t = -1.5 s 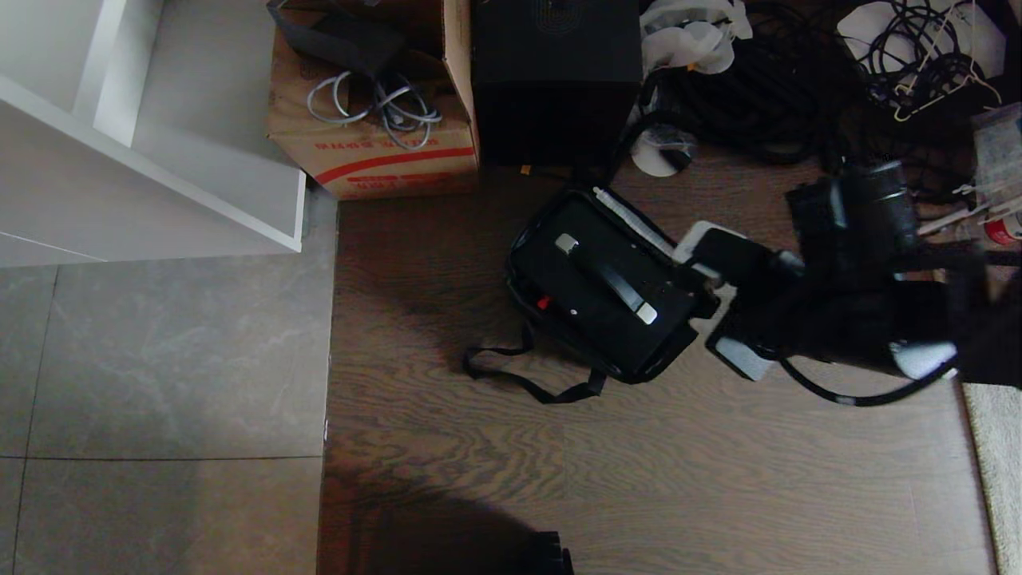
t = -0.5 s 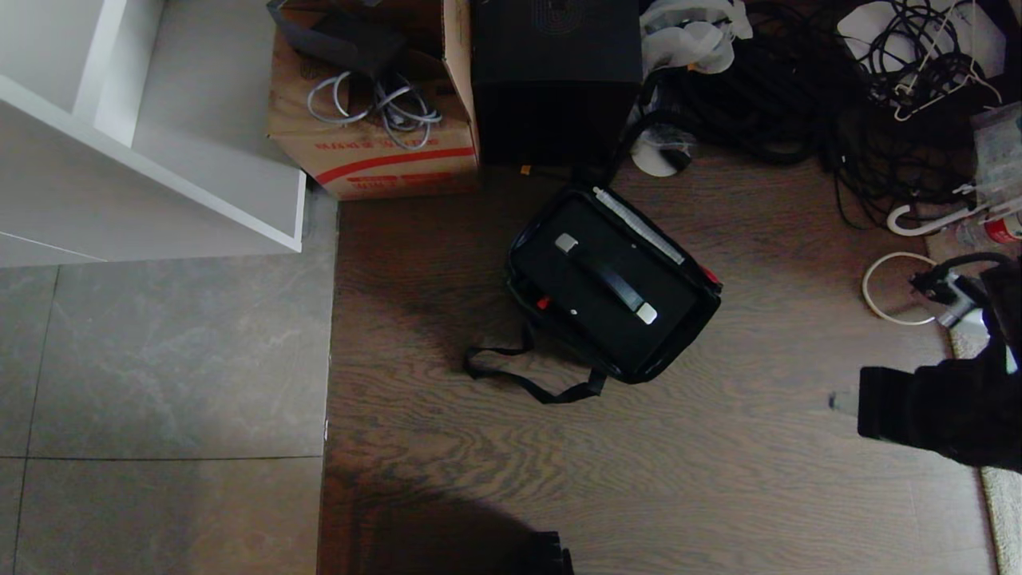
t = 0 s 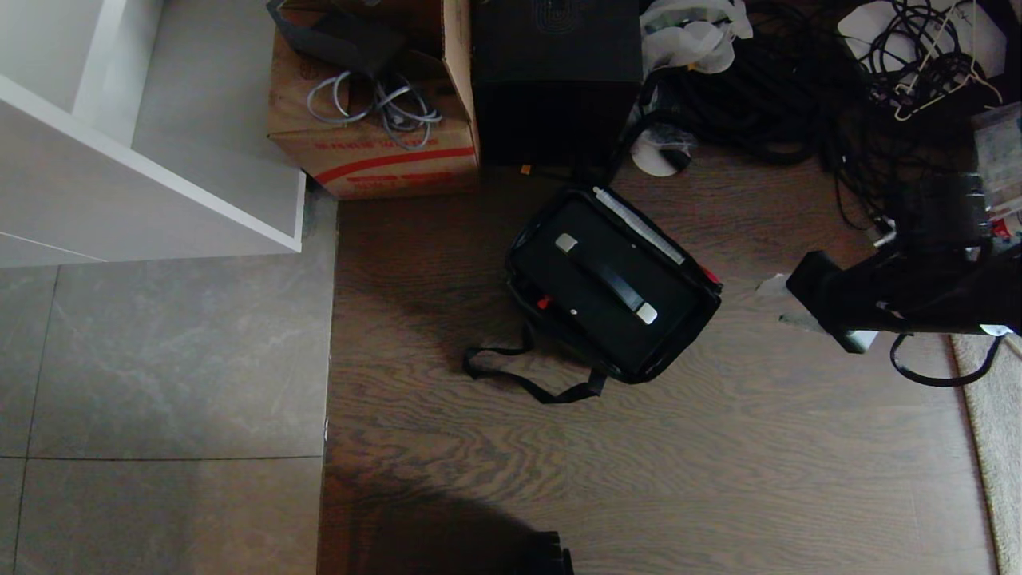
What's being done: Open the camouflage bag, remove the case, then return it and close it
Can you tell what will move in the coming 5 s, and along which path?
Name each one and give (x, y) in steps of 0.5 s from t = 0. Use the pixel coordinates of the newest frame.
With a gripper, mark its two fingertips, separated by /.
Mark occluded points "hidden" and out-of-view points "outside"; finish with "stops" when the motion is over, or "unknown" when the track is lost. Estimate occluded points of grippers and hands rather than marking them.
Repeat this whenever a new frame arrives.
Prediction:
right gripper: (755, 292)/(779, 318) (731, 270)/(752, 308) (706, 247)/(725, 298) (697, 250)/(716, 306) (699, 255)/(714, 298) (713, 260)/(726, 291) (730, 265)/(740, 284) (740, 270)/(748, 279) (729, 276)/(736, 284) (718, 281)/(724, 290) (699, 270)/(709, 284)

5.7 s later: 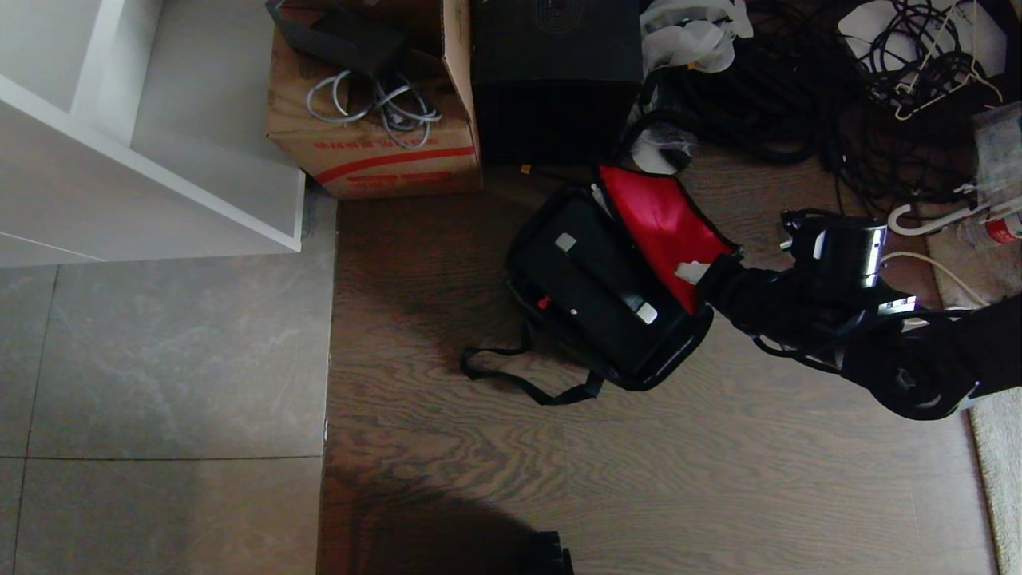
camouflage bag with red-lined flap: (618, 280) (626, 272) (634, 264) (613, 280) stops
right gripper: (675, 270)/(685, 283) (671, 295)/(679, 306) (666, 321)/(672, 329) (666, 330)/(674, 340) (731, 280)/(744, 298) (736, 262)/(756, 305) (715, 268)/(729, 321) (714, 241)/(721, 297) (719, 234)/(718, 286) (722, 231)/(714, 276) (723, 258)/(722, 271)

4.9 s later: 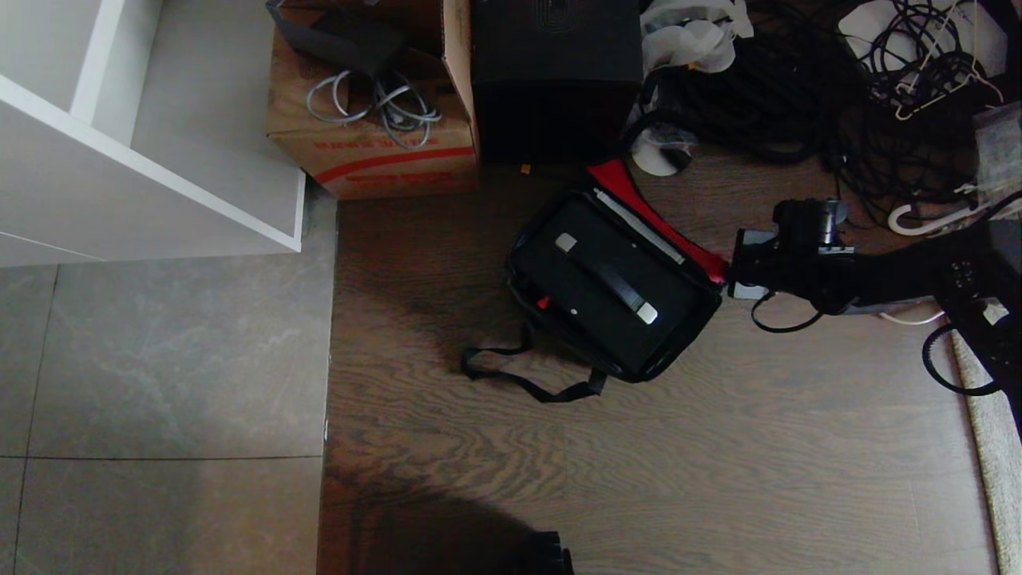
right gripper: (720, 259)/(719, 273) (732, 255)/(732, 266) (712, 281)/(718, 289) (700, 281)/(706, 289) (684, 301)/(689, 309) (660, 318)/(666, 327) (628, 350)/(636, 361) (610, 373)/(620, 386) (616, 370)/(624, 382) (660, 399)/(667, 408) (776, 471)/(782, 479)

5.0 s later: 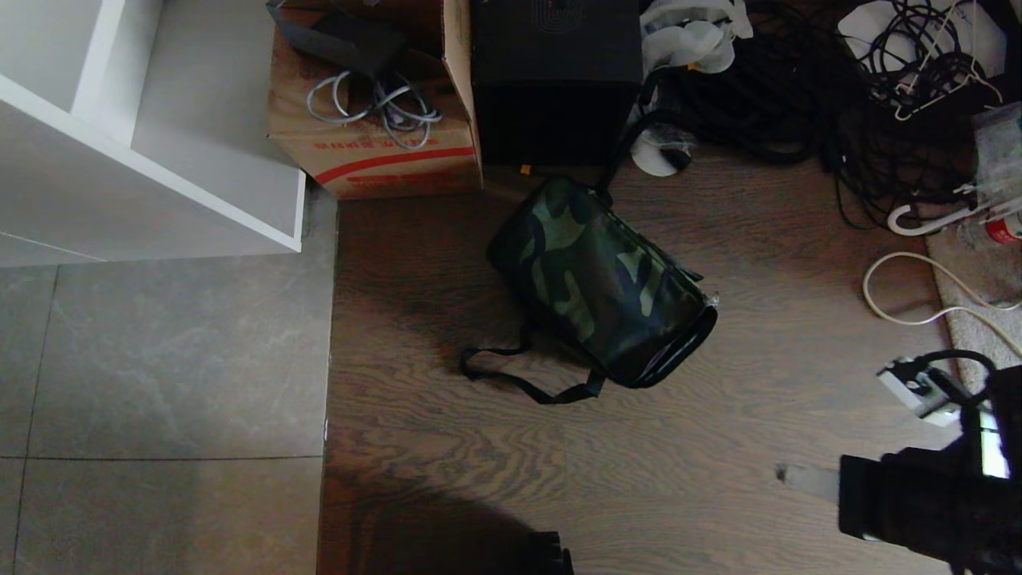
camouflage bag with red-lined flap: (602, 283) (602, 283) (602, 283) (602, 283) (602, 283) (602, 283) (602, 284) (598, 294) (592, 316) (587, 338) (584, 362)

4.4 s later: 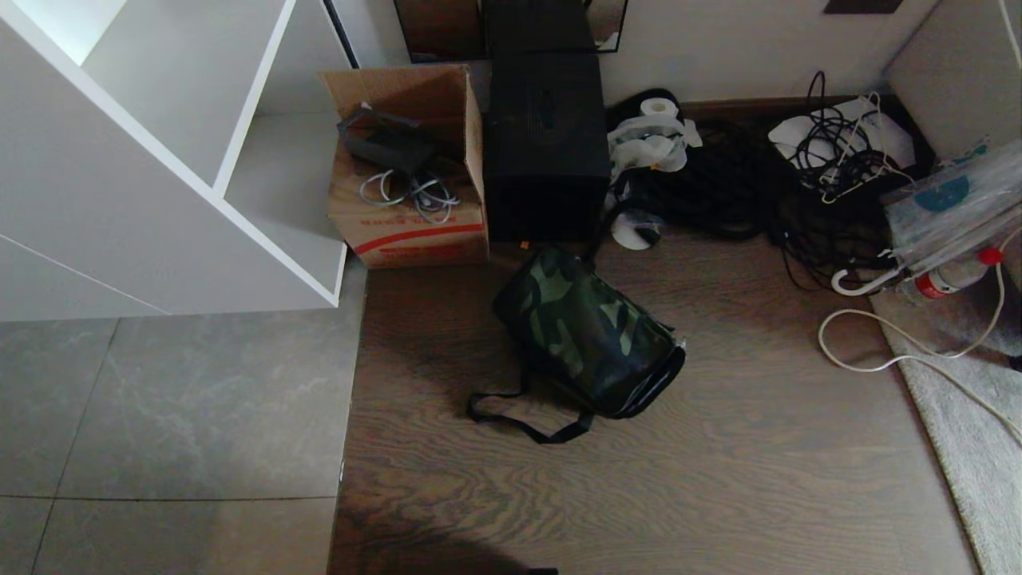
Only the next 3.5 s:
camouflage bag with red-lined flap: (588, 334) (585, 357) (582, 380) (580, 404) (579, 429) (577, 454) (577, 472) (577, 481)

